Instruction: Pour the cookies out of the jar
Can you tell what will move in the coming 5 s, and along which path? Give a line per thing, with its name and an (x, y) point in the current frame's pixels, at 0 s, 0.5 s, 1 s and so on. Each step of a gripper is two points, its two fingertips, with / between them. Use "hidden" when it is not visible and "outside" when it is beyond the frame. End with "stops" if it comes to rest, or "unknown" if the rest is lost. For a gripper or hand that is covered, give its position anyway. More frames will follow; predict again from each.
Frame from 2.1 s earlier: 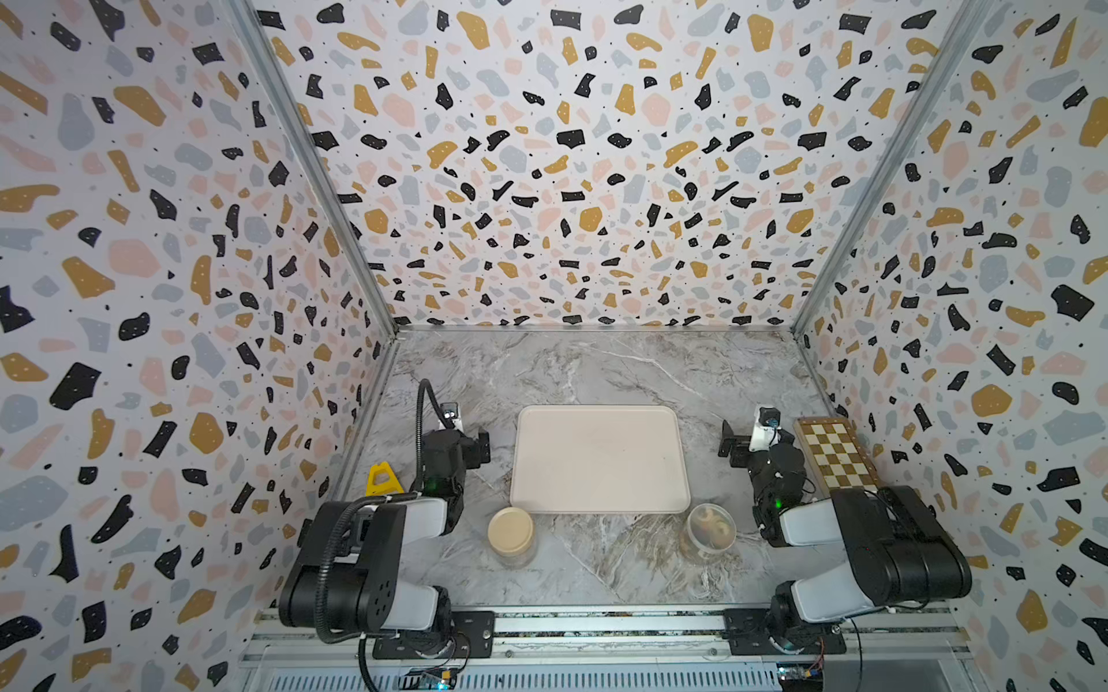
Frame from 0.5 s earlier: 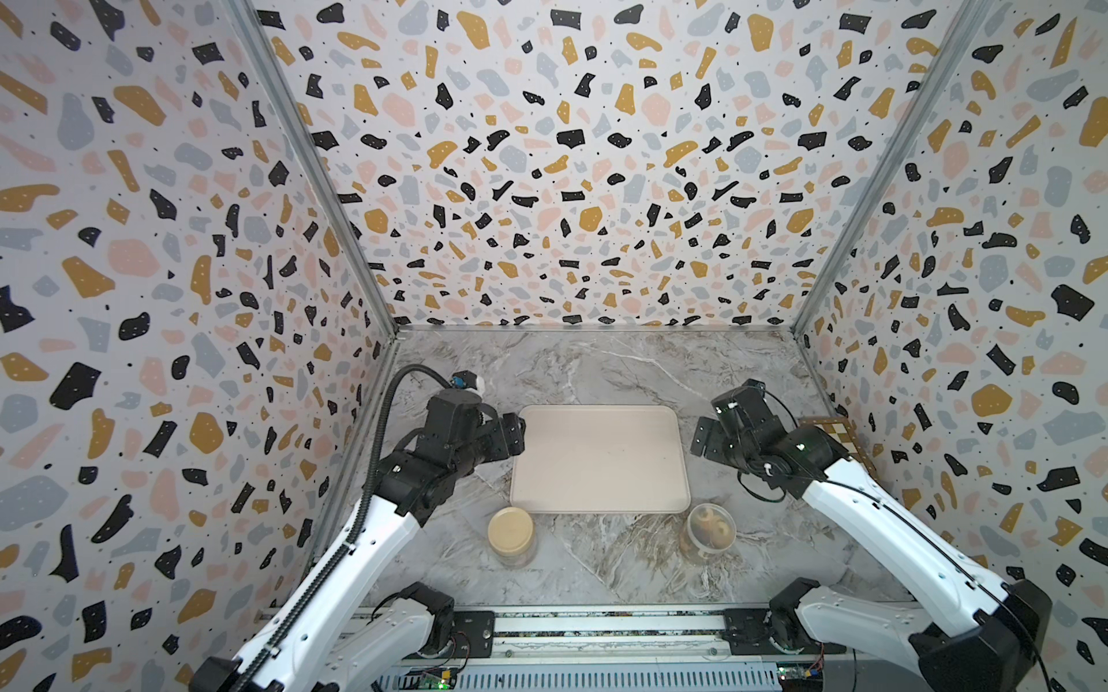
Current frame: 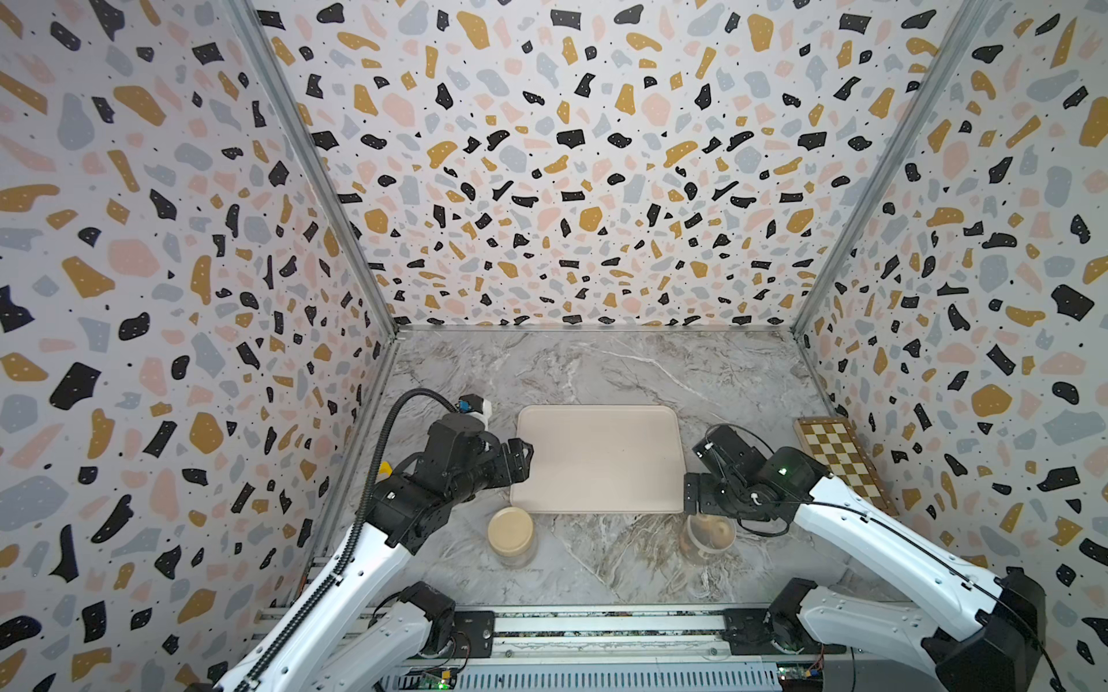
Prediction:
clear jar of cookies: (708, 533) (708, 533) (708, 533) (708, 533) (708, 533) (708, 533) (705, 526) (668, 486) (658, 473) (648, 459) (639, 448)
robot's left gripper: (493, 457)/(532, 450) (498, 466)/(535, 459) (503, 468)/(539, 462) (504, 470)/(540, 463) (506, 471)/(541, 465) (507, 470)/(542, 465) (504, 463)/(540, 460) (540, 444)/(569, 445) (583, 447)/(595, 447) (583, 456)/(591, 448) (569, 447)/(595, 472)
robot's right gripper: (686, 499)/(736, 504) (686, 519)/(735, 524) (681, 530)/(730, 534) (684, 538)/(730, 542) (685, 538)/(729, 541) (687, 538)/(730, 541) (683, 526)/(726, 529) (649, 487)/(689, 488) (636, 450)/(671, 453) (638, 445)/(670, 449) (630, 444)/(658, 447)

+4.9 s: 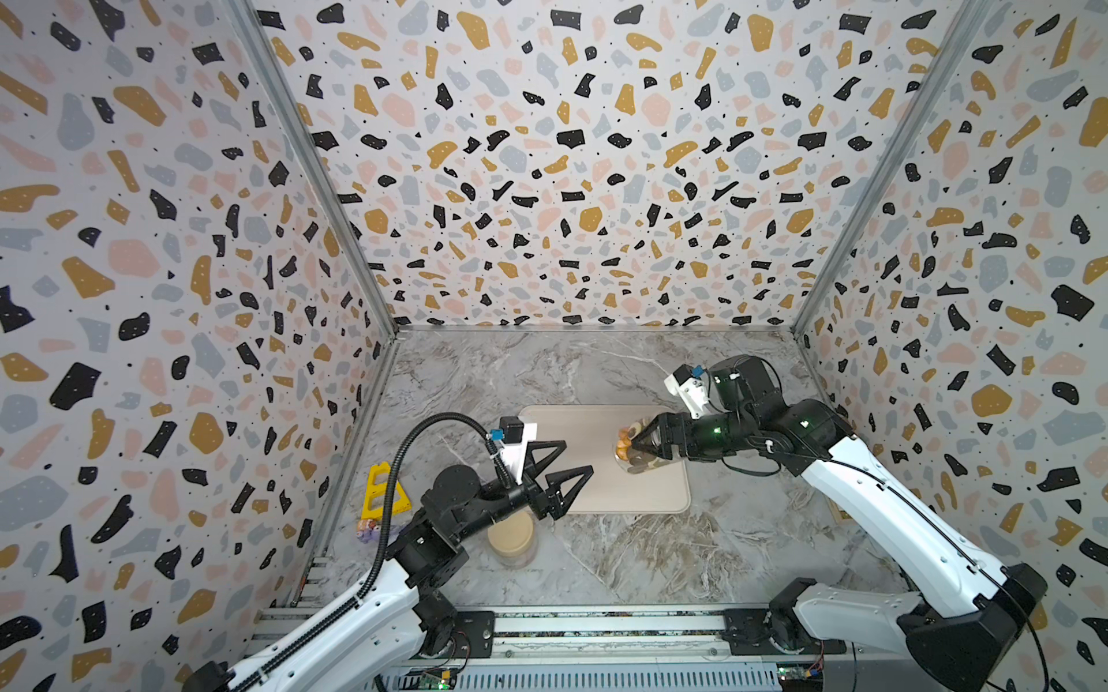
clear jar of cookies: (641, 448) (632, 450) (622, 448) (620, 439) (615, 452) stops
robot's left gripper: (567, 446)/(592, 469) (587, 436)/(612, 471) (602, 437)/(623, 478) (608, 429)/(626, 468) (612, 440)/(624, 484) (621, 432)/(633, 482) (617, 427)/(631, 480) (616, 433)/(629, 486) stops
robot's right gripper: (632, 444)/(662, 447) (627, 449)/(651, 453) (619, 452)/(638, 455) (618, 443)/(635, 448) (614, 455)/(626, 459) (605, 455)/(617, 461) (604, 454)/(612, 461) (603, 452)/(611, 459) (603, 451)/(611, 459) (608, 456)/(617, 463) (609, 456)/(620, 463)

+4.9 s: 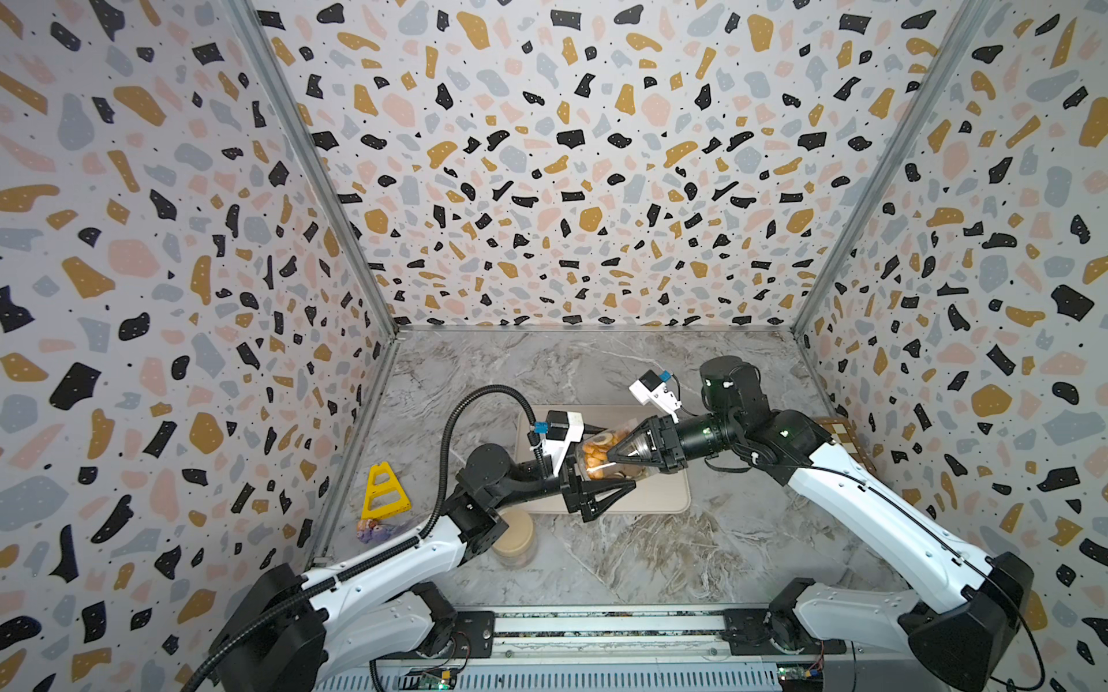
clear jar of cookies: (609, 453) (609, 453) (609, 452) (610, 453) (607, 450) (595, 438) (590, 434) stops
robot's left gripper: (621, 438)/(634, 485) (620, 441)/(633, 487) (621, 442)/(634, 484) (620, 444)/(632, 481) (606, 433)/(625, 466) (592, 426)/(616, 454) (582, 425)/(608, 451) (579, 425)/(604, 450) (586, 425)/(608, 451) stops
robot's right gripper: (609, 456)/(619, 464) (609, 457)/(620, 464) (609, 457)/(619, 465) (610, 452)/(621, 461) (633, 402)/(654, 415) (690, 426)/(738, 439) (705, 440)/(751, 449) (694, 411)/(720, 430) (634, 398)/(649, 414) (610, 399)/(628, 422) (607, 398)/(627, 422)

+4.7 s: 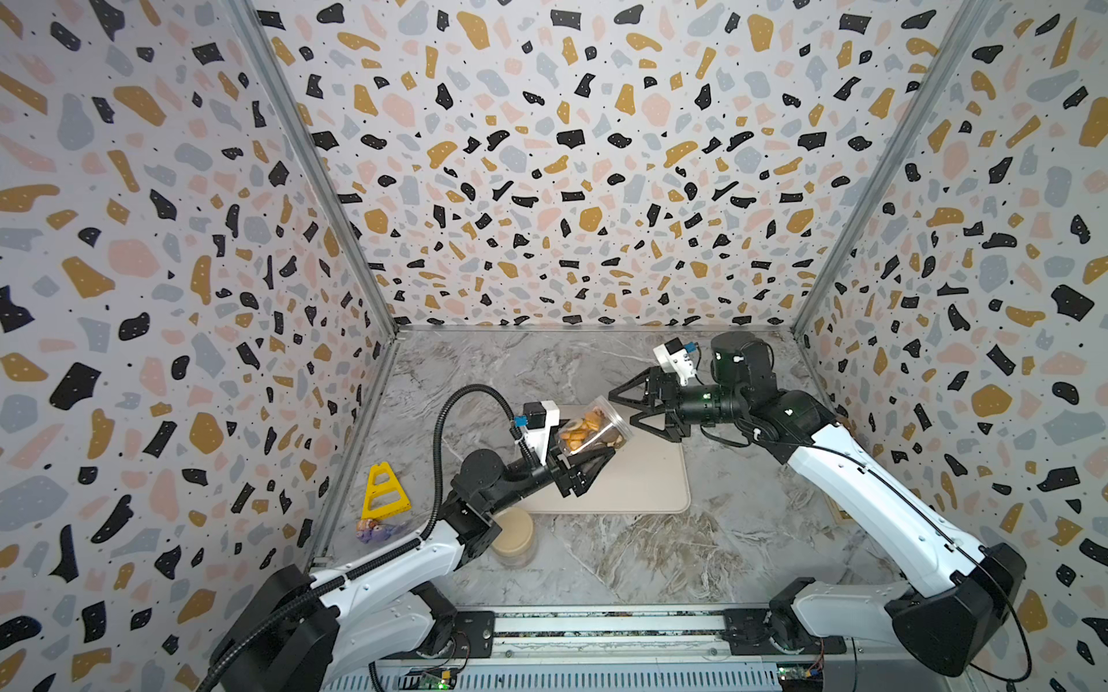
robot's left gripper: (591, 423)/(611, 449) (591, 418)/(611, 444) (592, 416)/(611, 442) (592, 414)/(611, 439) (595, 411)/(608, 436) (593, 417)/(610, 443) (597, 422)/(616, 446) (599, 419)/(617, 443) (598, 415)/(615, 437) stops
robot's right gripper: (609, 398)/(628, 422) (604, 398)/(624, 422) (599, 402)/(619, 423) (598, 400)/(616, 416) (601, 404)/(615, 408) (622, 382)/(643, 400) (605, 398)/(631, 425) (604, 396)/(627, 423) (600, 392)/(621, 414) (597, 388)/(611, 393) (629, 361)/(649, 376)

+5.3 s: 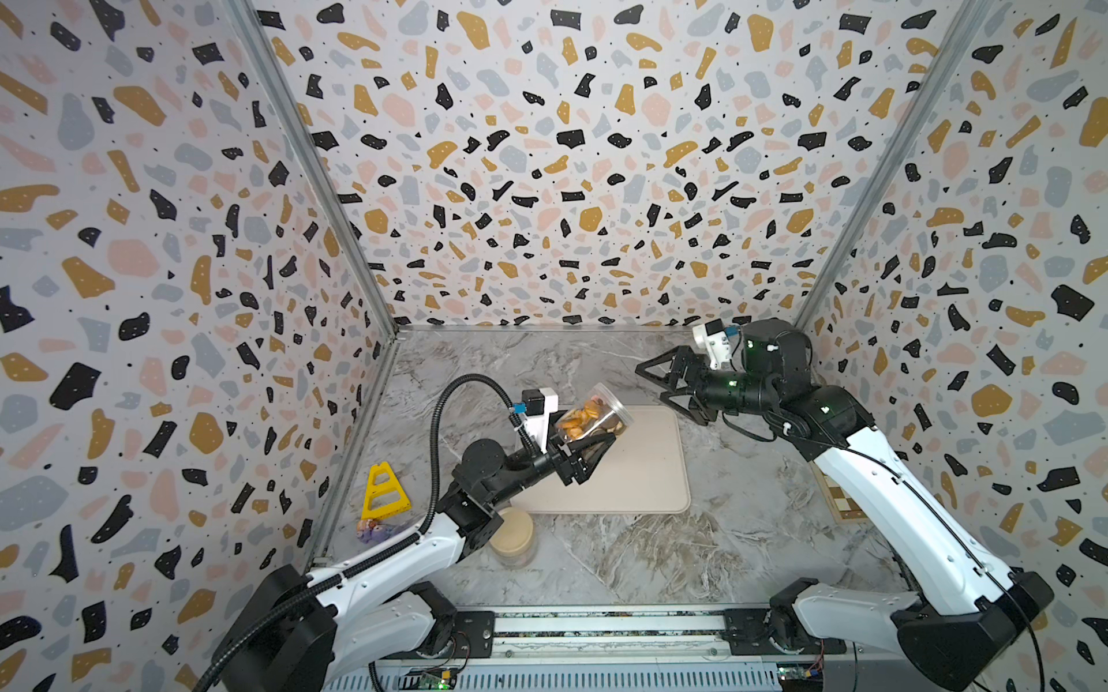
robot's right gripper: (636, 370)/(658, 397) (612, 387)/(636, 421) (603, 391)/(627, 423) (603, 391)/(625, 420) (597, 384)/(615, 400) (597, 390)/(613, 392) (628, 358)/(651, 374) (620, 383)/(641, 415) (613, 390)/(635, 426) (604, 392)/(626, 426) (601, 387)/(622, 416)

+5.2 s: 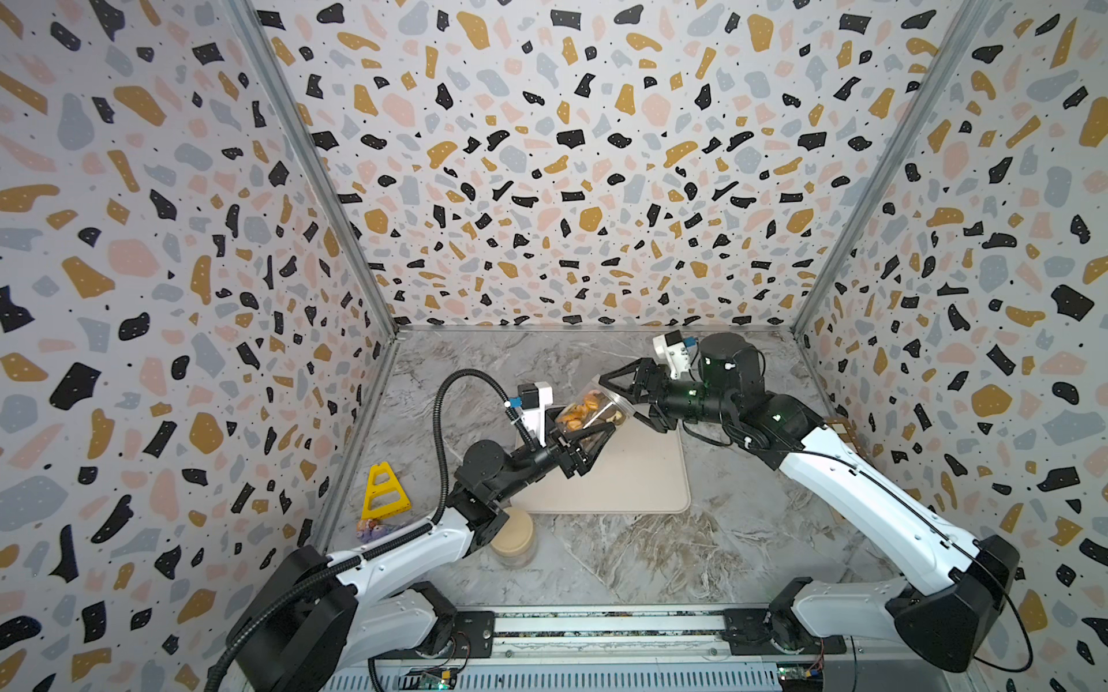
robot's right gripper: (599, 382)/(618, 406) (602, 381)/(615, 390) (610, 387)/(616, 388) (612, 387)/(615, 378) (618, 361)/(622, 350) (636, 327)/(665, 347) (598, 393)/(631, 421) (602, 393)/(631, 424) (602, 393)/(629, 423) (602, 380)/(622, 400) (617, 361)/(638, 378)

